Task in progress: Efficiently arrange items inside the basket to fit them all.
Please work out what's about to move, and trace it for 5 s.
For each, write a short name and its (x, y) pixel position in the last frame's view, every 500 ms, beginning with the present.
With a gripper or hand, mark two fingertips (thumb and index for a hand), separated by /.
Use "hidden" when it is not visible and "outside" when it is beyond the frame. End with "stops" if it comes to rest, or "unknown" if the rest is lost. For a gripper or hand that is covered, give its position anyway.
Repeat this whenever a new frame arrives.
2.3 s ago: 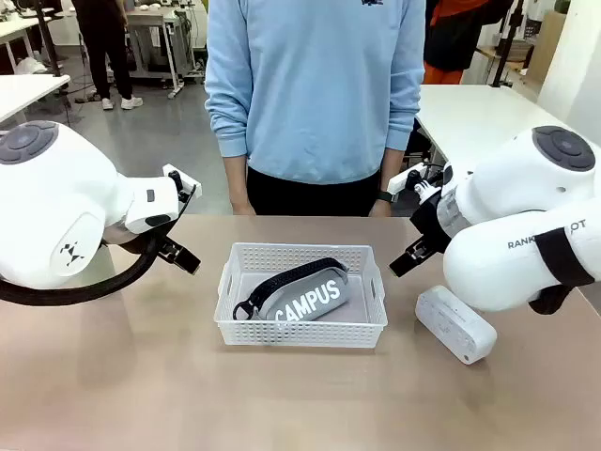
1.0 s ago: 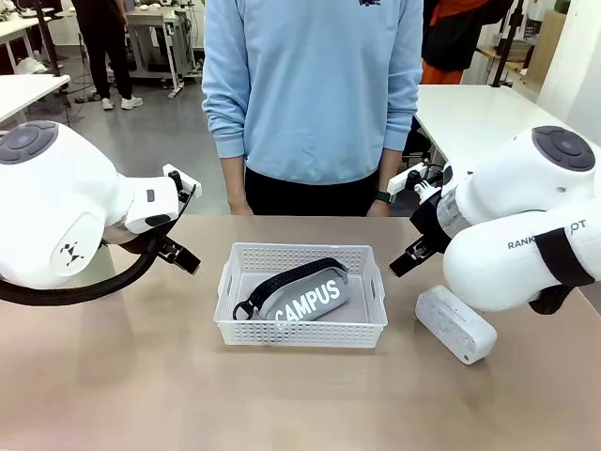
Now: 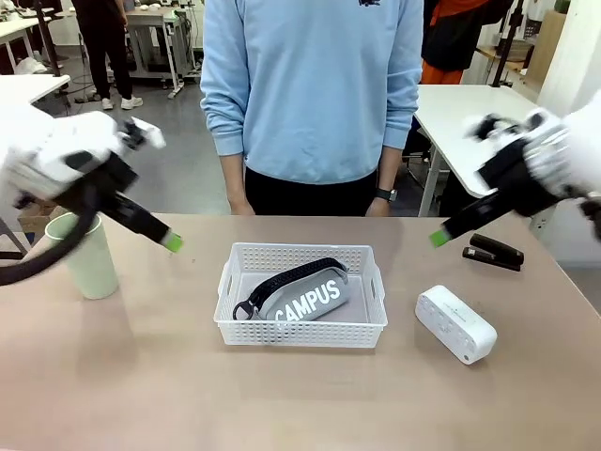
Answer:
gray pencil case with black zipper: (300, 292) (300, 292) (300, 290) (316, 286) (349, 286) stops
hand on the left: (255, 227)/(247, 242) (268, 226)/(252, 246) (278, 265)/(244, 293) (305, 280)/(276, 309) (365, 272)/(343, 312) (348, 268)/(328, 301) (259, 194)/(256, 204) (247, 209)/(242, 220) (234, 223)/(228, 236) (229, 230)/(222, 245) (238, 227)/(231, 242)
hand on the right: (364, 223)/(372, 240) (341, 219)/(353, 233) (318, 237)/(333, 255) (324, 244)/(335, 258) (341, 237)/(358, 249) (341, 238)/(360, 257) (351, 205)/(359, 211) (351, 215)/(358, 224) (350, 224)/(357, 237) (350, 230)/(357, 245) (354, 228)/(360, 244)
robot's left gripper: (176, 246)/(152, 230) outside outside outside outside stops
robot's right gripper: (463, 227)/(436, 238) (599, 212)/(597, 194) outside outside outside outside outside (553, 246)/(520, 218) (550, 247)/(515, 221) (521, 257)/(474, 239) (494, 269)/(446, 269)

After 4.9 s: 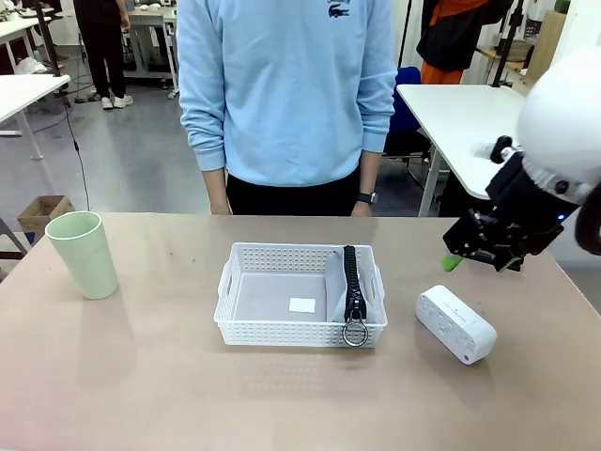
white rectangular speaker: (455, 324) (455, 324) (455, 324) (455, 324) (455, 324) (456, 324) (457, 323) (458, 323) (499, 292) (561, 274) (564, 279)
hand on the left: (233, 226)/(226, 242) (260, 227)/(252, 242) stops
hand on the right: (350, 228)/(357, 244) (367, 228)/(374, 244) stops
robot's right gripper: (495, 269)/(447, 266) (492, 259)/(450, 271) (486, 266)/(448, 283) (479, 291)/(444, 309) (473, 312)/(440, 330) (469, 321)/(437, 337) (455, 326)/(447, 329) (460, 323)/(440, 332) (503, 292)/(479, 298) (563, 280)/(532, 278) (567, 283)/(536, 284)

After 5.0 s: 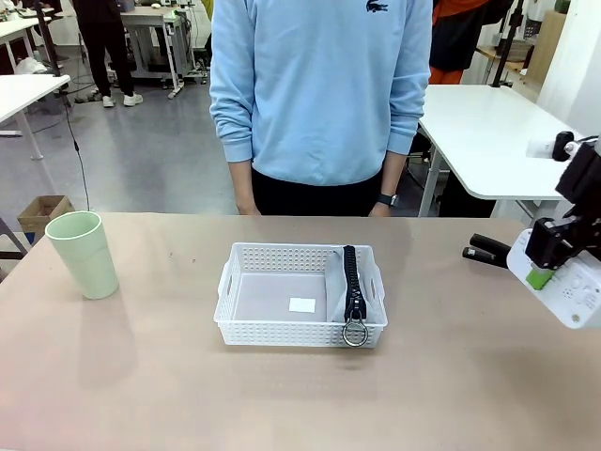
white rectangular speaker: (564, 279) (495, 262) (367, 241) (301, 244) (299, 258) (298, 272) (288, 288) (283, 294) stops
robot's right gripper: (567, 283)/(536, 284) (516, 262)/(486, 267) (355, 232)/(328, 245) (288, 238)/(267, 253) (287, 247)/(270, 263) (299, 267)/(285, 283) (289, 285)/(273, 300) (287, 289)/(270, 302) (290, 288)/(268, 306) (293, 281)/(264, 307) (305, 240)/(272, 260)

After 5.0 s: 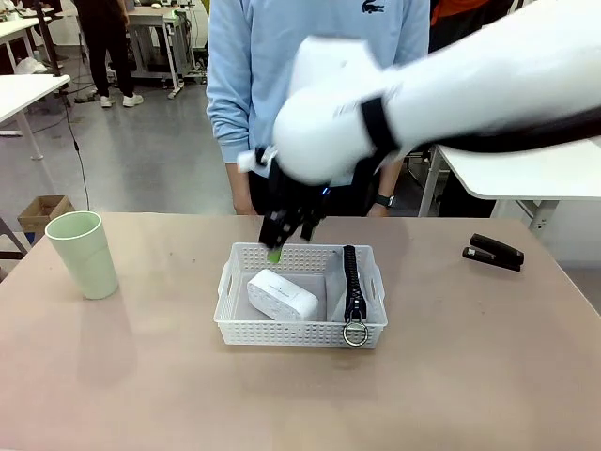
white rectangular speaker: (283, 298) (283, 298) (283, 298) (282, 302) (280, 317) stops
hand on the left: (258, 227)/(250, 243) (257, 225)/(249, 241) (264, 206)/(257, 219) (272, 273)/(256, 299) (260, 282)/(252, 305) (250, 239)/(241, 246) (231, 220)/(224, 234) (229, 227)/(221, 242) (227, 227)/(219, 242) (232, 226)/(225, 241) (243, 223)/(235, 238)
hand on the right: (365, 227)/(372, 243) (363, 225)/(370, 241) (341, 205)/(342, 216) (273, 286)/(271, 302) (291, 283)/(288, 304) (301, 238)/(305, 250) (345, 219)/(350, 233) (345, 224)/(352, 239) (346, 223)/(352, 239) (346, 223)/(353, 239) (350, 225)/(357, 241)
robot's right gripper: (305, 240)/(272, 260) (398, 184)/(369, 174) (527, 227)/(525, 188) (588, 283)/(598, 237) (586, 278)/(596, 233) (587, 278)/(596, 233) (586, 279)/(593, 234) (562, 252)/(525, 220) (550, 222)/(504, 210) (524, 223)/(485, 221) (523, 223)/(484, 220)

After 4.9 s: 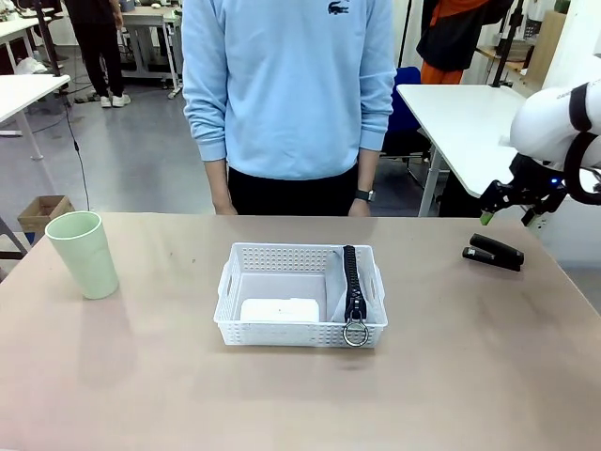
black stapler: (494, 253) (494, 253) (494, 253) (494, 253) (494, 253) (494, 253) (494, 253) (493, 250) (493, 247) (499, 243) (512, 243)
hand on the left: (239, 224)/(231, 239) (253, 220)/(245, 236) (257, 220)/(248, 236) (256, 220)/(247, 236) (254, 219)/(246, 235) (254, 219)/(246, 235) (257, 217)/(249, 233) (259, 217)/(252, 233) (259, 218)/(251, 233) (257, 220)/(248, 236) (255, 222)/(247, 238)
hand on the right: (347, 225)/(354, 241) (358, 225)/(364, 241) (360, 225)/(366, 241) (358, 224)/(364, 240) (356, 224)/(362, 240) (354, 223)/(361, 239) (356, 220)/(362, 236) (357, 219)/(363, 235) (357, 219)/(364, 235) (358, 222)/(365, 238) (359, 224)/(366, 240)
robot's right gripper: (523, 223)/(485, 221) (522, 227)/(488, 232) (515, 218)/(502, 239) (513, 223)/(503, 241) (503, 227)/(494, 246) (494, 243)/(490, 263) (493, 247)/(492, 266) (494, 248)/(493, 261) (494, 250)/(493, 258) (496, 249)/(495, 257) (515, 245)/(512, 250)

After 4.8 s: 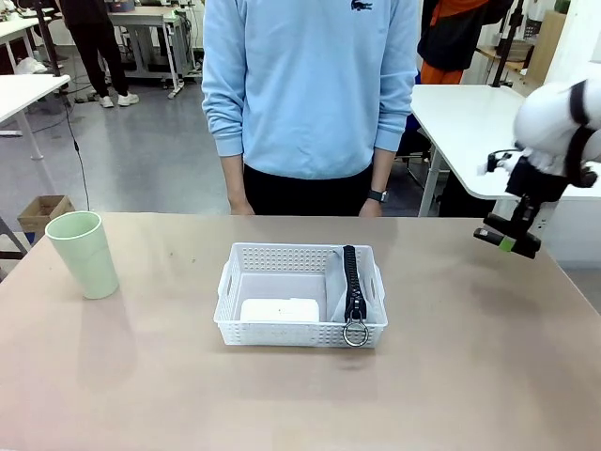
black stapler: (508, 237) (517, 252) (509, 259) (488, 263) (414, 259) (347, 259) (290, 266) (269, 274) (271, 282) (273, 291) (273, 295)
robot's right gripper: (508, 241)/(505, 248) (514, 261)/(508, 262) (500, 275)/(490, 272) (498, 272)/(489, 270) (441, 259)/(429, 262) (333, 264)/(323, 275) (278, 265)/(270, 277) (272, 280)/(264, 292) (275, 284)/(267, 297) (281, 278)/(267, 301) (282, 270)/(264, 301)

